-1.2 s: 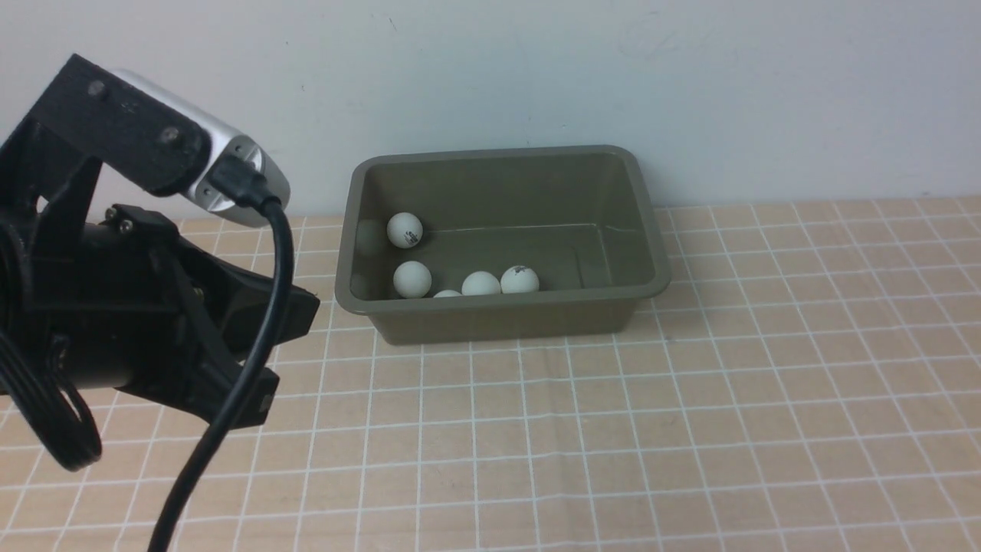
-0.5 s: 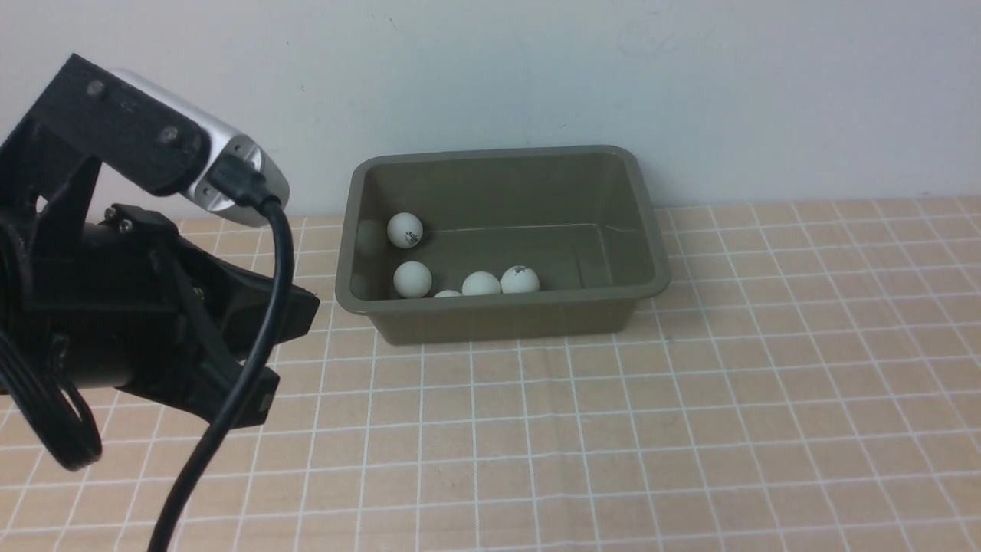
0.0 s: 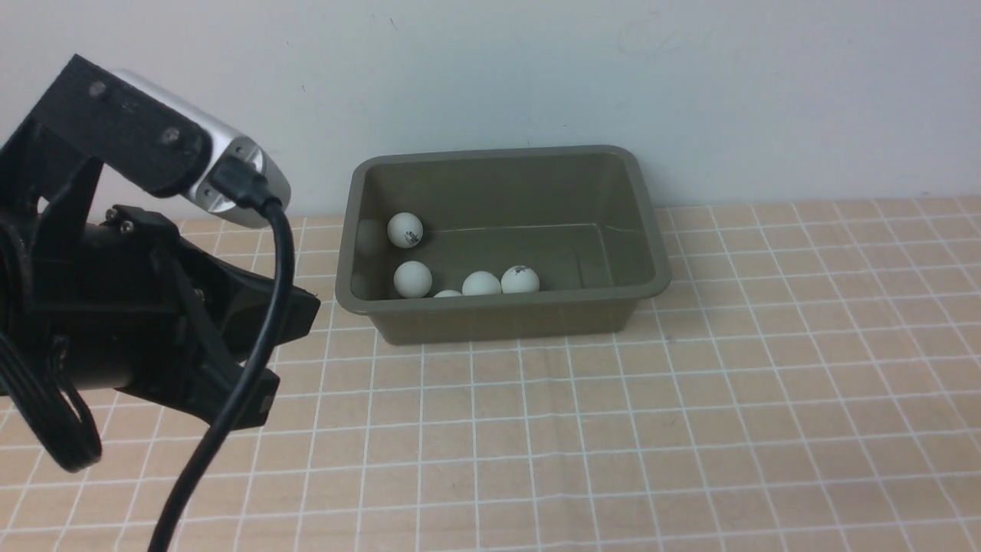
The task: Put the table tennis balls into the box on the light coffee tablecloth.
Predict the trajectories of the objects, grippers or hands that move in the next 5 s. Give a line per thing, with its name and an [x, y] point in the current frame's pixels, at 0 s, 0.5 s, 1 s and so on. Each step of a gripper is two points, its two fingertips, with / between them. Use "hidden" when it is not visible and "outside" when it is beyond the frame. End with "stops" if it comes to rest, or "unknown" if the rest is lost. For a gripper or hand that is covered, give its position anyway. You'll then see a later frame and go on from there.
robot's left gripper: [309, 313]/[309, 313] [309, 313]/[309, 313] [309, 313]/[309, 313] [309, 313]/[309, 313] [309, 314]/[309, 314] [82, 260]/[83, 260] outside [7, 487]/[7, 487] outside outside outside

